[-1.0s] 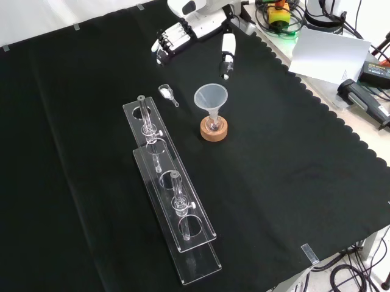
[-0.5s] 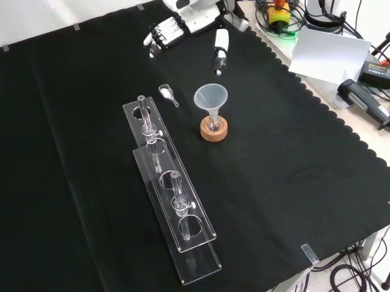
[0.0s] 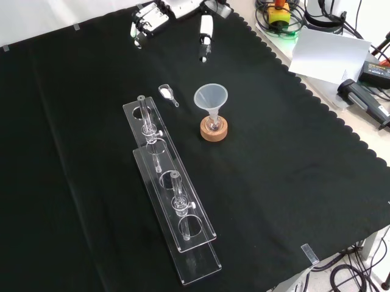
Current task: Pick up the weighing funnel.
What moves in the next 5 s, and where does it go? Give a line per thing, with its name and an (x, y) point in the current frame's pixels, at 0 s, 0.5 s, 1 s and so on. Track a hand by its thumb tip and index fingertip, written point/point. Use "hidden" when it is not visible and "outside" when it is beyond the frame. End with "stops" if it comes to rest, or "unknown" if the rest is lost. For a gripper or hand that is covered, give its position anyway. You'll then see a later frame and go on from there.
white five-fingered robot hand: (203, 61)/(139, 47) (197, 64)/(136, 51) (191, 66)/(132, 55) (186, 69)/(131, 59) (187, 77)/(136, 66) (190, 83)/(144, 79) (190, 89)/(149, 87) (188, 93)/(153, 91) (186, 97)/(156, 94) (182, 98)/(158, 93) (177, 96)/(160, 90)

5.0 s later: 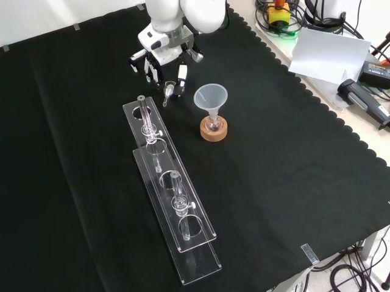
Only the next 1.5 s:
small glass weighing funnel with white powder: (169, 92) (164, 82) (161, 68) (160, 60)
white five-fingered robot hand: (177, 96)/(160, 90) (174, 86)/(154, 78) (171, 73)/(150, 65) (171, 64)/(149, 57)

